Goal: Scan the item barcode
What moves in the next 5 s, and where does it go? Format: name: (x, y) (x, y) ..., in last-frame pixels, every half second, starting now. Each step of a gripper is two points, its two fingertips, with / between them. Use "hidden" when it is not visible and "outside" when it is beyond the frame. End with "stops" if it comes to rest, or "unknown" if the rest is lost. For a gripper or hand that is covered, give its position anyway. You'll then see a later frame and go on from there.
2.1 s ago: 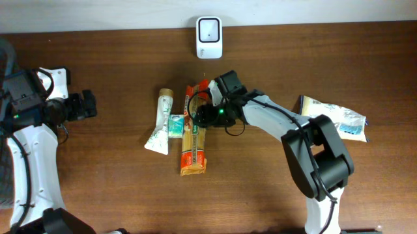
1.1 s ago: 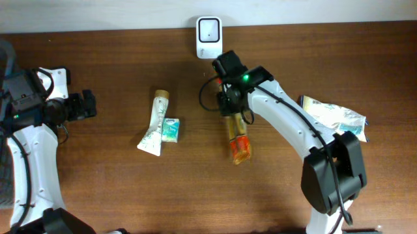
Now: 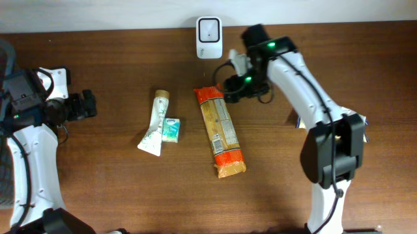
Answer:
orange spaghetti packet: (220, 132) (220, 132) (222, 130) (223, 134) (223, 135) (225, 133) (220, 136) (220, 135) (259, 110) (247, 121) (249, 121)
robot's right gripper: (225, 100)/(244, 95) (215, 123)/(228, 120) (220, 117)/(221, 117) (206, 130)/(216, 123) (209, 120)/(233, 107) (217, 127)/(233, 122) (211, 132)/(224, 126) (219, 126)/(220, 126) (257, 111)/(257, 111) (230, 124)/(250, 111) (234, 121)/(249, 113)

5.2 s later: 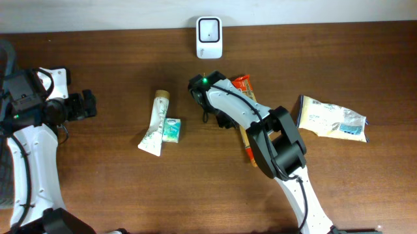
orange spaghetti packet: (250, 121) (243, 114) (222, 101) (237, 86) (252, 72) (223, 42) (194, 35) (193, 39) (192, 51) (249, 91) (287, 105)
robot's right gripper: (240, 122)/(251, 116) (244, 118)/(245, 118) (220, 97)/(220, 97) (245, 67)/(245, 67) (253, 69)/(253, 69) (207, 13)/(207, 13) (192, 33)/(192, 33) (184, 42)/(184, 41) (189, 51)/(189, 51) (246, 83)/(246, 83) (287, 97)/(288, 97)

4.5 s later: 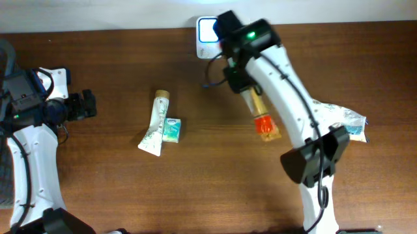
orange spaghetti packet: (249, 91) (287, 105) (285, 106) stops
small teal tissue pack: (171, 130) (171, 130) (171, 130) (171, 130) (171, 130) (171, 130) (173, 131) (176, 132) (193, 113) (218, 83) (223, 80)
robot's right gripper: (246, 83)/(246, 83) (287, 97)/(288, 97) (279, 90)/(307, 90) (199, 110)/(212, 109) (175, 129)/(186, 128) (178, 132)/(178, 132) (175, 130)/(186, 128) (175, 137)/(176, 137) (207, 119)/(207, 119) (221, 92)/(221, 92) (225, 89)/(225, 89)

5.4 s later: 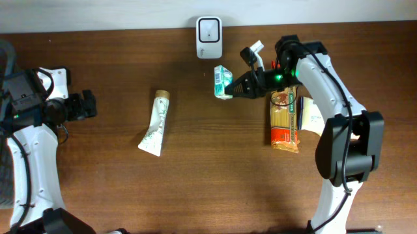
small teal tissue pack: (223, 82) (212, 61) hidden (212, 22) hidden hidden hidden hidden (296, 107) stops
white tube with gold cap: (156, 124) (156, 124) (156, 124) (156, 124) (156, 124) (156, 124) (156, 124) (156, 124) (156, 124) (157, 124) (170, 124)
robot's right gripper: (226, 91)/(226, 91) (216, 30)/(216, 29) (218, 2)/(218, 2) (217, 19)/(217, 19) (219, 32)/(219, 32) (270, 75)/(270, 75) (279, 107)/(305, 107) (214, 93)/(231, 90) (155, 117)/(155, 117) (157, 123)/(158, 123) (187, 125)/(187, 125)

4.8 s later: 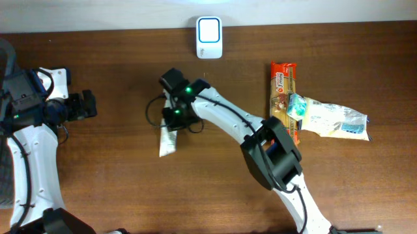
white tube with gold cap: (169, 124) (170, 124) (170, 124) (177, 125) (185, 126) (200, 105) (221, 67) (240, 13) (224, 19) (223, 23) (224, 24)
robot's right gripper: (173, 127)/(173, 127) (172, 125)/(194, 122) (158, 127)/(183, 124) (168, 128)/(173, 128) (177, 130)/(177, 130) (207, 92)/(207, 92) (216, 83)/(216, 83) (231, 17)/(231, 16) (228, 20)/(228, 20) (227, 26)/(228, 26) (228, 26)/(228, 26)

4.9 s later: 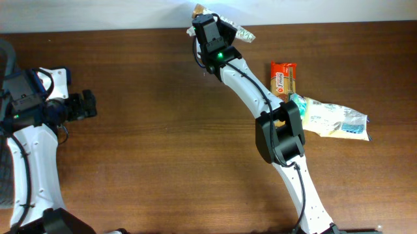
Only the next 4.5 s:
small teal tissue pack: (296, 107) (296, 107) (296, 107) (300, 104) (303, 102) stops
white tube with gold cap: (223, 23) (226, 27) (223, 49) (244, 74) (264, 98) (277, 113) stops
robot's right gripper: (228, 26)/(228, 26) (229, 28)/(230, 28) (225, 50)/(225, 49) (246, 104)/(246, 103) (274, 114)/(277, 114) (280, 87)/(304, 86) (271, 87)/(315, 71) (318, 68)/(375, 58) (285, 115)/(324, 102) (283, 144)/(317, 137)

